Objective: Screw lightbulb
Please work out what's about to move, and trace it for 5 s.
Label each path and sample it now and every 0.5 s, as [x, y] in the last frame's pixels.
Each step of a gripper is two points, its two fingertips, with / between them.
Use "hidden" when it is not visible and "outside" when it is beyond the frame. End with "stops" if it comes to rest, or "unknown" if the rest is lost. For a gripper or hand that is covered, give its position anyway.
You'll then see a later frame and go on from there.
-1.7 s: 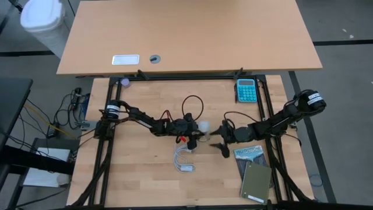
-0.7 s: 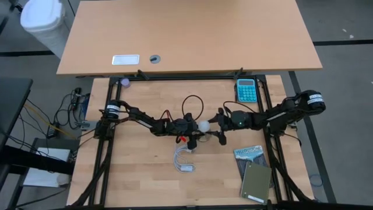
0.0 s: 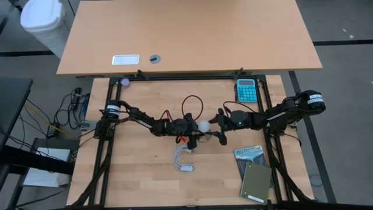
robot's right gripper: [206, 133]/[206, 123] [207, 135]/[206, 126] [207, 135]/[206, 126] [207, 135]/[207, 127] [208, 137]/[208, 129] [208, 137]/[208, 128] [207, 136]/[206, 126] [206, 139]/[206, 128] [209, 145]/[208, 134] [209, 137]/[210, 126] [204, 137]/[204, 127]

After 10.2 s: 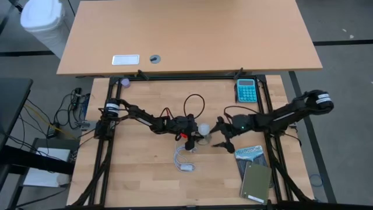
round lamp socket base: [203, 139] [204, 137] [204, 137] [204, 137] [203, 137] [203, 137] [203, 138] [203, 138] [203, 135] [202, 132] [202, 131]
robot's left gripper: [202, 131]/[202, 137] [202, 130]/[202, 136] [202, 130]/[203, 136] [202, 131]/[203, 137] [202, 131]/[203, 137] [202, 131]/[202, 137] [202, 131]/[202, 137] [202, 130]/[203, 137] [202, 128]/[203, 134] [201, 124]/[203, 130] [200, 123]/[203, 129]
robot's right gripper: [212, 146]/[208, 134] [214, 142]/[212, 131] [213, 136]/[213, 126] [210, 138]/[209, 127] [206, 137]/[204, 127] [210, 142]/[207, 132] [208, 137]/[207, 127] [204, 136]/[203, 127] [203, 131]/[203, 125] [202, 128]/[204, 121] [199, 127]/[202, 121]

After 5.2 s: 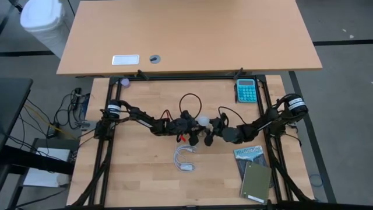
white light bulb: [203, 122] [202, 123] [203, 123] [203, 124] [203, 124] [203, 123] [203, 122] [202, 122] [202, 123] [204, 129] [204, 131]
round lamp socket base: [202, 131] [202, 131] [202, 132] [202, 133] [202, 133] [202, 132] [202, 131] [201, 131] [201, 132] [203, 137] [203, 140]
robot's left gripper: [201, 122]/[203, 128] [200, 123]/[203, 129] [201, 124]/[203, 130] [201, 126]/[203, 132] [201, 126]/[203, 132] [201, 125]/[203, 131] [200, 123]/[202, 129] [200, 122]/[202, 128] [200, 124]/[202, 130] [202, 132]/[203, 138] [202, 135]/[202, 141]
robot's right gripper: [200, 125]/[204, 120] [199, 129]/[203, 121] [206, 136]/[206, 123] [202, 132]/[201, 121] [202, 130]/[201, 121] [201, 127]/[201, 121] [199, 124]/[201, 119] [198, 123]/[202, 119] [199, 129]/[203, 119] [204, 135]/[202, 124] [203, 138]/[199, 129]

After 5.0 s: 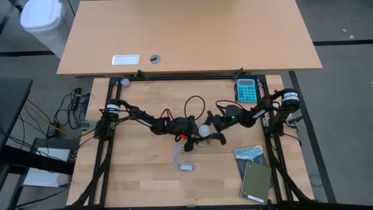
robot's left gripper: [202, 135]/[202, 141] [202, 135]/[202, 141] [201, 129]/[202, 136] [201, 126]/[203, 132] [200, 125]/[203, 131] [201, 127]/[203, 133] [202, 130]/[203, 136] stops
robot's right gripper: [202, 138]/[199, 129] [202, 136]/[200, 131] [198, 135]/[198, 129] [199, 130]/[202, 125] [198, 130]/[202, 124] [200, 137]/[203, 126] [206, 140]/[204, 128] [205, 137]/[203, 125] [203, 136]/[201, 126] stops

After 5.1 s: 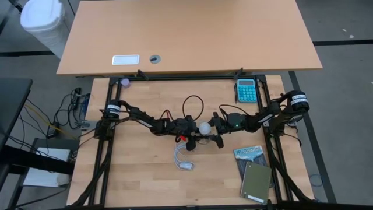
white light bulb: [205, 130] [205, 131] [205, 133] [205, 134] [205, 134] [205, 133] [204, 132] [204, 130] [204, 128] [203, 123] [202, 119]
round lamp socket base: [203, 138] [203, 140] [203, 141] [203, 142] [203, 142] [203, 141] [203, 140] [203, 139] [203, 136] [201, 131] [199, 128]
robot's left gripper: [202, 131]/[203, 137] [202, 132]/[203, 138] [202, 135]/[203, 141] [202, 136]/[203, 142] [202, 136]/[203, 142] [202, 136]/[202, 142] [202, 135]/[203, 141] [201, 132]/[203, 138] [201, 129]/[203, 135] [199, 124]/[203, 130] [198, 121]/[202, 126]
robot's right gripper: [202, 137]/[201, 127] [203, 139]/[201, 129] [204, 142]/[201, 133] [203, 140]/[201, 130] [203, 141]/[201, 131] [205, 139]/[203, 131] [204, 139]/[203, 133] [204, 136]/[204, 130] [203, 133]/[205, 128] [203, 129]/[205, 124] [201, 128]/[204, 123]

